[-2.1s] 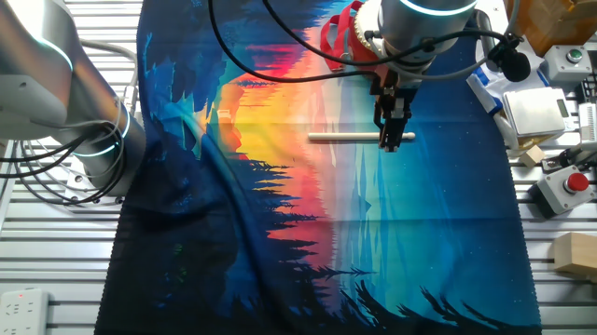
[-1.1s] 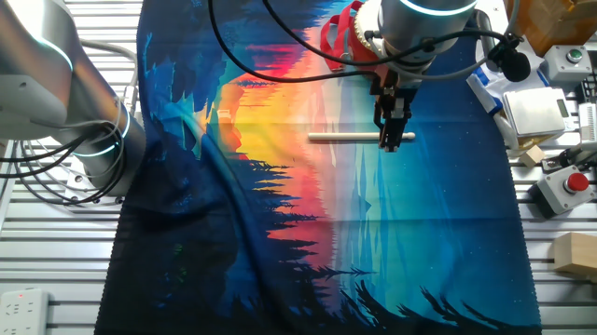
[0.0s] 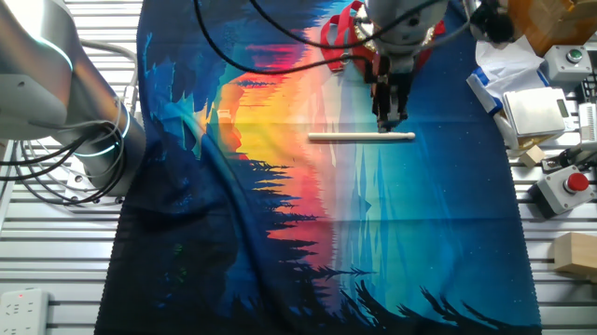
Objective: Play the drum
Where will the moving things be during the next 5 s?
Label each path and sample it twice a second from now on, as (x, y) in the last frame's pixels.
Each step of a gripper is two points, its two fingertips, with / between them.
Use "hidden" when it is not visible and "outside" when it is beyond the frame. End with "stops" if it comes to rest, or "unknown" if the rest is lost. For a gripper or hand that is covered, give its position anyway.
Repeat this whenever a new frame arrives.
gripper: (382, 120)/(384, 131) (380, 132)/(380, 132) (380, 136)/(380, 136) (380, 135)/(380, 135) (379, 135)/(379, 135) (380, 135)/(380, 135) (380, 135)/(380, 135) (379, 135)/(379, 135) (378, 129)/(378, 129) (376, 116)/(376, 117) (375, 114)/(376, 121)

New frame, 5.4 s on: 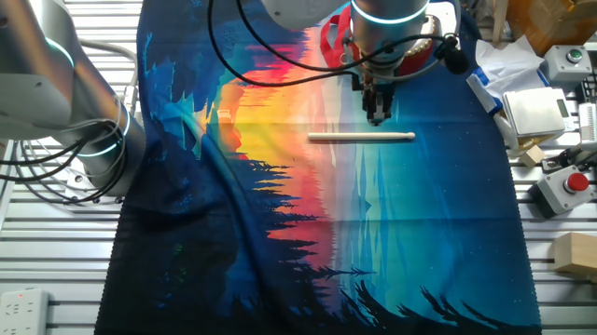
gripper: (374, 114)/(374, 121) (375, 114)/(375, 121) (374, 114)/(375, 121) (371, 116)/(372, 124) (370, 125)/(371, 132) stops

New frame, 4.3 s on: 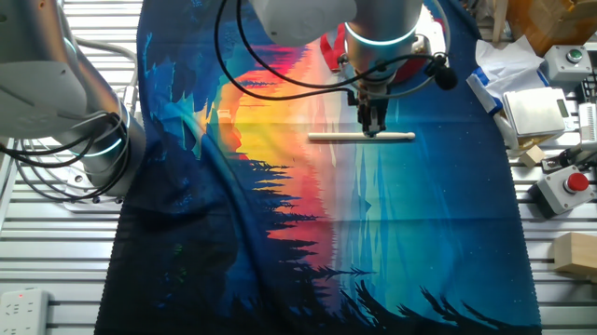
wooden drumstick: (361, 136) (361, 136) (361, 136) (361, 136) (361, 136) (361, 136) (360, 132) (362, 119) (361, 102) (358, 81) (355, 58)
gripper: (369, 126)/(370, 134) (368, 126)/(370, 134) (369, 129)/(371, 136) (371, 134)/(373, 142) (372, 132)/(373, 140) (369, 136)/(370, 144) (368, 133)/(369, 138) (371, 118)/(372, 123) (370, 99)/(370, 104) (366, 81)/(366, 86) (364, 58)/(364, 64)

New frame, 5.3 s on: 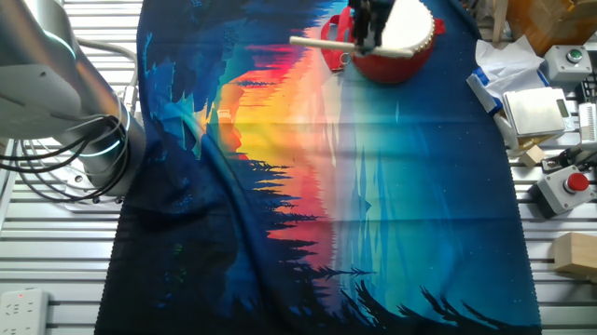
wooden drumstick: (350, 47) (344, 34) (350, 48) (357, 85) (363, 112) (357, 109) (346, 81) (336, 52) (335, 37) (335, 21) (335, 6)
gripper: (357, 46)/(357, 52) (354, 37)/(354, 42) (360, 63)/(360, 68) (370, 93)/(371, 98) (373, 117)/(374, 122) (370, 119)/(372, 124) (354, 90)/(356, 95) (342, 42)/(343, 47) (343, 15)/(343, 20) (343, 10)/(343, 15) (343, 10)/(343, 15)

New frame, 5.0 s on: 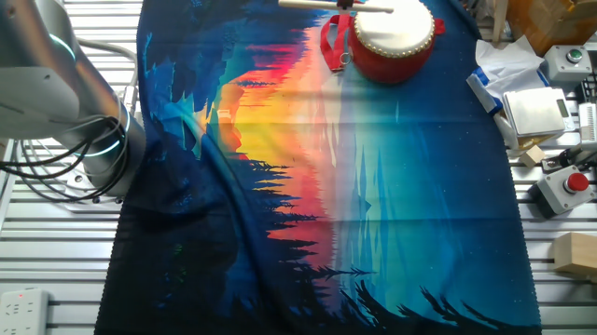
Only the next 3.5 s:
wooden drumstick: (335, 6) (334, 15) (333, 24) (331, 23) (330, 22) (328, 21) (324, 23) (321, 24)
gripper: (343, 10)/(343, 15) (340, 24)/(339, 28) (338, 27)/(338, 31) (337, 26)/(336, 30) (336, 23)/(336, 27) (335, 24)/(335, 28) (330, 25)/(330, 29) (328, 25)/(329, 29)

